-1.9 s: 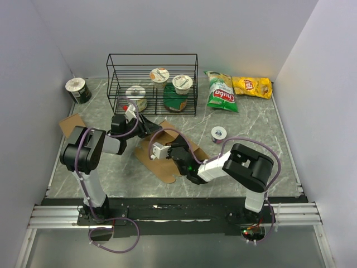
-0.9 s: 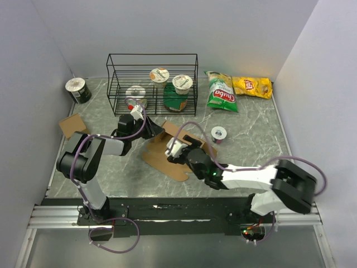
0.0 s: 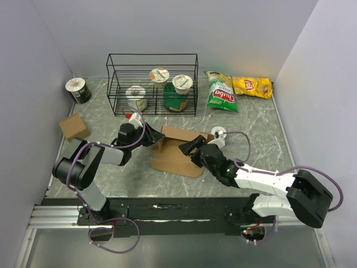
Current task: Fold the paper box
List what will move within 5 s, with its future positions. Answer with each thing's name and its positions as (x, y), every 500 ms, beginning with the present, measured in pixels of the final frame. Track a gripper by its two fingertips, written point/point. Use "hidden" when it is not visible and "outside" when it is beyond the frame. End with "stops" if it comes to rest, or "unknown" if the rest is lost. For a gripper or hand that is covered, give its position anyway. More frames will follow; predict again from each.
robot's left gripper: (161, 136)/(164, 135) (161, 136)/(164, 135) (163, 129)/(166, 129) (164, 130)/(167, 130) (164, 130)/(167, 130) (163, 130)/(168, 130) (156, 125)/(166, 124) (136, 121)/(146, 119) (140, 119)/(150, 119) (154, 128)/(163, 131) (158, 131)/(168, 136)
robot's right gripper: (180, 145)/(189, 153) (182, 135)/(192, 142) (182, 130)/(198, 125) (185, 139)/(195, 127) (186, 140)/(193, 128) stops

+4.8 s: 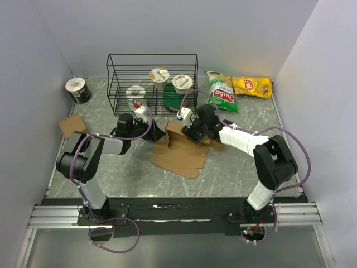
robot's left gripper: (156, 129)/(165, 133) (159, 130)/(170, 136) (162, 128)/(171, 134) (165, 129)/(169, 131) (164, 127)/(166, 127) (163, 126)/(165, 127) (154, 127)/(169, 131) (154, 130)/(169, 135) (158, 129)/(170, 133) (162, 127)/(170, 130) (164, 128)/(170, 130)
robot's right gripper: (188, 139)/(193, 130) (188, 139)/(192, 130) (186, 139)/(191, 131) (185, 140)/(190, 132) (183, 138)/(189, 130) (183, 138)/(189, 131) (183, 142)/(191, 132) (188, 133)/(202, 122) (192, 135)/(208, 136) (191, 133)/(204, 138) (192, 135)/(205, 141)

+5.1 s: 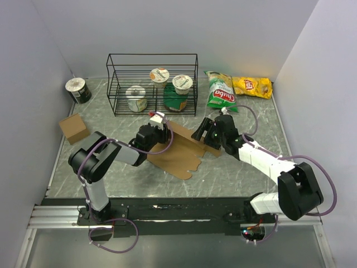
brown unfolded cardboard box: (179, 149) (180, 149) (179, 149) (179, 149) (177, 148) (174, 146) (174, 146) (174, 145) (175, 144) stops
robot's left gripper: (165, 128)/(170, 130) (166, 128)/(170, 130) (165, 130)/(168, 132) (162, 133)/(171, 136) (155, 134)/(169, 139) (149, 132)/(164, 136) (150, 117)/(163, 118) (155, 125)/(166, 124) stops
robot's right gripper: (192, 136)/(205, 142) (192, 135)/(203, 141) (192, 133)/(199, 138) (195, 131)/(198, 134) (192, 131)/(194, 133) (190, 126)/(201, 132) (197, 140)/(209, 145) (195, 144)/(206, 148) (192, 139)/(201, 143) (192, 139)/(199, 141) (192, 135)/(197, 135)

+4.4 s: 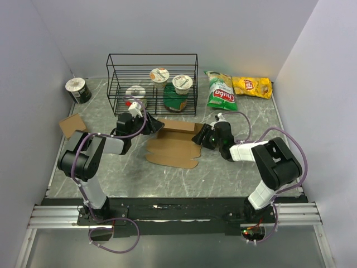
robot's left gripper: (157, 124)/(164, 124) (157, 124)/(164, 123) (158, 125)/(165, 124) (158, 124)/(164, 123) (155, 122)/(161, 121) (152, 119)/(162, 118) (153, 122)/(163, 121) (156, 122)/(163, 121) stops
robot's right gripper: (192, 139)/(200, 141) (192, 136)/(198, 136) (189, 136)/(194, 136) (187, 137)/(194, 136) (189, 144)/(202, 141) (202, 130)/(217, 128) (204, 134)/(216, 130) (205, 130)/(209, 129) (201, 132)/(204, 132) (200, 131)/(204, 131) (198, 134)/(201, 134)

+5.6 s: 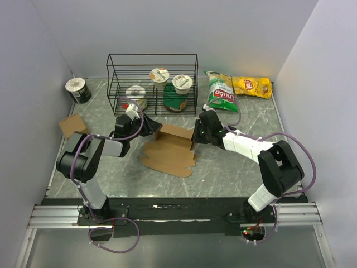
robot's left gripper: (157, 126)/(162, 125) (154, 128)/(164, 128) (145, 123)/(159, 126) (149, 123)/(163, 131) (158, 115)/(166, 129) (160, 121)/(167, 134) (157, 121)/(166, 133) (160, 122)/(166, 131) (162, 126)/(169, 134) (164, 128)/(169, 135) (164, 132)/(169, 139)
robot's right gripper: (191, 139)/(194, 139) (191, 138)/(194, 138) (189, 133)/(191, 132) (185, 129)/(187, 128) (185, 126)/(187, 125) (185, 125)/(186, 123) (188, 128)/(193, 125) (194, 130)/(196, 130) (186, 134)/(187, 134) (182, 136)/(185, 134) (200, 123)/(212, 120)

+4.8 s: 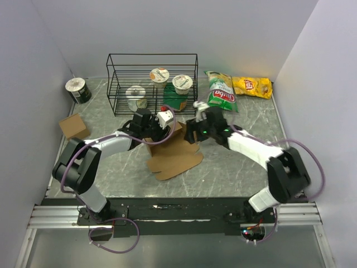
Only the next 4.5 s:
brown unfolded cardboard box: (172, 151) (173, 153) (173, 154) (172, 155) (172, 158) (174, 160) (173, 162) (172, 164) stops
robot's left gripper: (164, 129)/(169, 136) (166, 133)/(170, 141) (166, 132)/(170, 140) (165, 133)/(169, 140) (164, 136)/(168, 144) (166, 137)/(170, 145) (165, 138)/(170, 145) stops
robot's right gripper: (185, 137)/(196, 133) (202, 121)/(214, 119) (198, 119)/(207, 113) (191, 131)/(197, 125) (194, 132)/(203, 126) (203, 123)/(214, 118) (193, 138)/(201, 131) (184, 148)/(190, 140) (181, 149)/(187, 142) (178, 149)/(183, 142)

